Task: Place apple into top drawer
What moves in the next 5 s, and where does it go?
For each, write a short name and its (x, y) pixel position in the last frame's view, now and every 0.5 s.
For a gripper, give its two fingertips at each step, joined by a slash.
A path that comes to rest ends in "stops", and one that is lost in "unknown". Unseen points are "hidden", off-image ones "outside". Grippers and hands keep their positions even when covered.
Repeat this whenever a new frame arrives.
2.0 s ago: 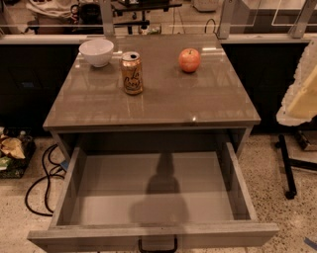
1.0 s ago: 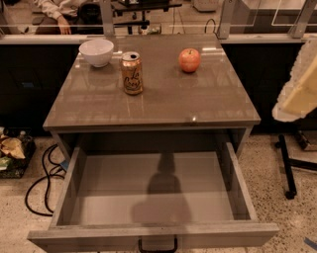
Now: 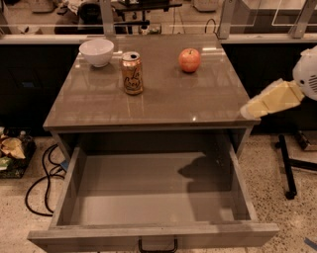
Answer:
robot gripper with yellow fingers: (245, 112)/(315, 52) (242, 85)/(309, 38) (231, 68)/(296, 27) (220, 57)/(283, 19) (212, 53)/(269, 20) (199, 52)/(252, 25) (193, 53)/(242, 29) (187, 57)/(231, 34) (182, 63)/(223, 43) (175, 66)/(211, 49) (174, 65)/(196, 53)

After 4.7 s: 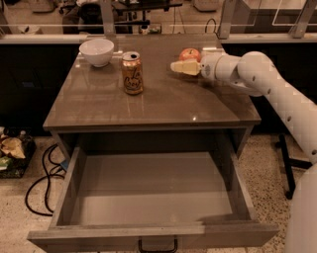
red apple: (190, 60) (187, 60) (185, 61) (185, 60) (187, 57) (187, 66) (187, 76) (187, 87) (186, 102) (187, 115) (184, 130)
robot gripper with yellow fingers: (173, 67)/(206, 51) (175, 65)/(192, 54) (175, 64)/(186, 55) (174, 63)/(185, 54) (176, 61)/(187, 51) (175, 72)/(188, 59) (174, 83)/(189, 68) (172, 96)/(191, 78) (170, 112)/(194, 91) (172, 126)/(194, 104) (171, 141)/(190, 119)

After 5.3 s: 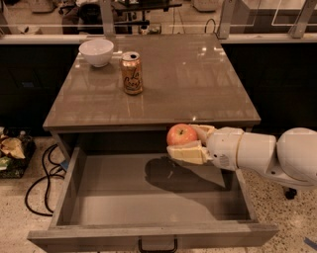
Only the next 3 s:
red apple: (182, 138) (162, 153) (143, 168) (131, 179) (128, 184) stops
robot gripper with yellow fingers: (169, 150)/(188, 127) (151, 166)/(166, 141) (133, 182)/(145, 156) (122, 193)/(133, 167) (119, 197)/(132, 172) stops

